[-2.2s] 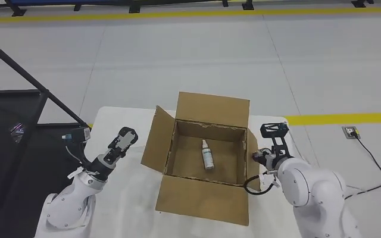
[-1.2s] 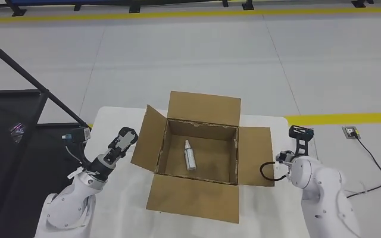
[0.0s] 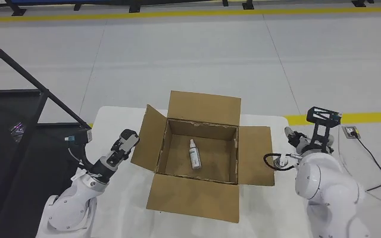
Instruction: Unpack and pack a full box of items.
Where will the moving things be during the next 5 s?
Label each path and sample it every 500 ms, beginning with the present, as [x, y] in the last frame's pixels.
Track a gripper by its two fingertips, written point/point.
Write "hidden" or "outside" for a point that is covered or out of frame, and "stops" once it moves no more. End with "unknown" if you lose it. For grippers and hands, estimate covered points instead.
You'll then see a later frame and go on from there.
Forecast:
white spray bottle: [195, 155] [195, 155] hidden hidden [188, 146] [269, 156] [288, 178] [285, 184] [282, 186] stops
robot's left gripper: [134, 132]/[135, 137] [125, 132]/[125, 136] [123, 133]/[123, 137] [123, 133]/[123, 137] [127, 131]/[127, 136] [133, 130]/[134, 136] [138, 129]/[140, 135] [140, 130]/[143, 135] [139, 129]/[142, 134] [136, 131]/[138, 136] [133, 132]/[135, 137]
robot's right gripper: [284, 129]/[330, 142] [192, 152]/[223, 134] [180, 162]/[208, 148] [190, 157]/[197, 155] [187, 150]/[193, 148] [264, 155]/[273, 155] [288, 182]/[295, 185] [278, 186]/[286, 189] [281, 168]/[311, 184] [255, 150]/[281, 155] [237, 149]/[264, 149]

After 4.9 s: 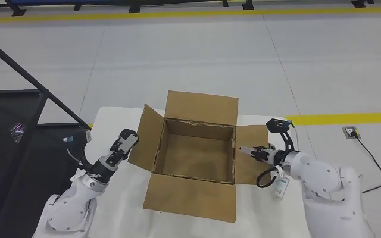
white spray bottle: [282, 186] [282, 186] [282, 186] [282, 186] [282, 186] [282, 185] [285, 182] [289, 177] [287, 161] [273, 130] [234, 140]
robot's left gripper: [133, 132]/[134, 137] [133, 132]/[133, 137] [136, 133]/[135, 138] [130, 133]/[129, 137] [128, 130]/[125, 133] [127, 129]/[125, 131] [127, 129]/[125, 130] [127, 128]/[125, 130] [126, 128]/[124, 131] [114, 129]/[109, 131] [111, 132]/[105, 134]
robot's right gripper: [239, 148]/[266, 150] [244, 148]/[271, 150] [275, 161]/[307, 170] [277, 167]/[311, 177] [272, 182]/[308, 194] [275, 185]/[295, 192] [277, 186]/[289, 191] [285, 183]/[293, 187] [292, 164]/[300, 168] [266, 132]/[274, 134] [199, 144]/[207, 142]

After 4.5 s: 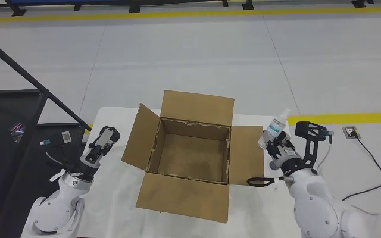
white spray bottle: [273, 130] [234, 140] [194, 149] [187, 151] stops
dark aerosol can: [279, 163] [279, 163] [279, 163] [279, 163] [279, 163] [279, 163] [279, 163] [279, 163] [283, 140] [225, 144] [209, 146]
robot's left gripper: [114, 129]/[109, 131] [111, 132]/[105, 134] [110, 135]/[102, 138] [112, 135]/[105, 139] [116, 133]/[111, 137] [125, 132]/[123, 135] [130, 131]/[130, 133] [126, 131]/[126, 133] [124, 131]/[123, 134] [120, 134]/[116, 136] [115, 136]/[110, 139]
robot's right gripper: [266, 132]/[274, 134] [199, 144]/[207, 142] [185, 155]/[192, 153] [178, 154]/[194, 150] [211, 148]/[250, 143] [283, 154]/[322, 170] [268, 156]/[302, 167] [269, 156]/[293, 164] [290, 136]/[299, 140] [217, 140]/[226, 137] [198, 144]/[205, 141]

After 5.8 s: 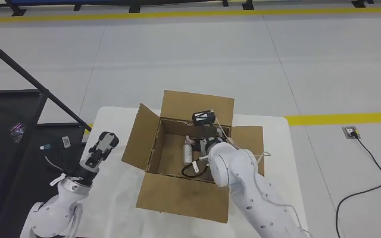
robot's left gripper: [113, 134]/[111, 135] [140, 143]/[148, 146] [164, 154]/[178, 159] [169, 155]/[184, 158] [137, 159]/[144, 160] [148, 203]/[147, 210] [150, 173]/[135, 180] [158, 158]/[151, 159] [160, 157]/[157, 156] [168, 156]/[169, 156] [171, 149]/[175, 145]
robot's right gripper: [185, 142]/[220, 134] [242, 150]/[271, 150] [248, 158]/[264, 161] [220, 176]/[228, 162] [188, 171]/[207, 159] [193, 159]/[211, 150] [210, 130]/[231, 131] [221, 107]/[240, 115] [218, 102]/[230, 109] [231, 112]/[228, 111] [213, 127]/[224, 133]

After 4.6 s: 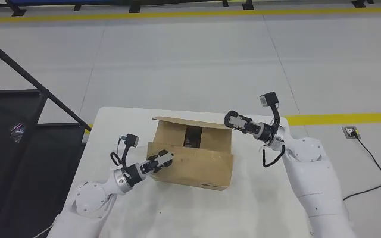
clear tape strip: [132, 151] [132, 151] [132, 151] [132, 151] [132, 151] [124, 136] [127, 125] [150, 124] [172, 124] [186, 131] [188, 138]
robot's left gripper: [169, 155]/[172, 154] [171, 148]/[176, 143] [165, 141]/[170, 137] [128, 149]/[120, 137] [137, 158]/[125, 139] [134, 135]/[122, 119] [133, 120]/[127, 113] [155, 121]/[158, 115] [172, 123]/[185, 117] [182, 124]/[197, 119] [151, 114]/[151, 112]
robot's right gripper: [230, 120]/[226, 117] [212, 127]/[225, 135] [209, 142]/[221, 151] [211, 143]/[222, 151] [211, 143]/[222, 151] [211, 143]/[222, 151] [212, 142]/[223, 151] [233, 143]/[236, 149] [246, 149]/[245, 154] [246, 148]/[245, 153] [226, 143]/[235, 139]

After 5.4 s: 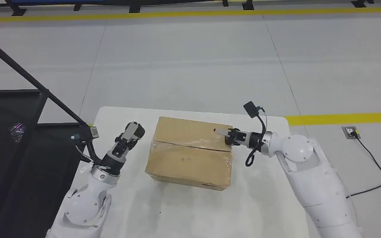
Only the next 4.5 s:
robot's left gripper: [138, 125]/[135, 124] [141, 123]/[138, 121] [145, 126]/[141, 123] [152, 129]/[145, 124] [149, 129]/[143, 124] [150, 129]/[144, 125] [149, 129]/[143, 126] [156, 131]/[145, 125] [166, 138]/[161, 131] [168, 139]/[165, 131]
robot's right gripper: [214, 130]/[227, 137] [210, 133]/[224, 143] [210, 136]/[214, 139] [216, 140]/[216, 140] [218, 130]/[232, 142] [214, 132]/[226, 143] [215, 137]/[218, 140] [215, 141]/[215, 141] [217, 144]/[217, 144] [215, 143]/[219, 145]

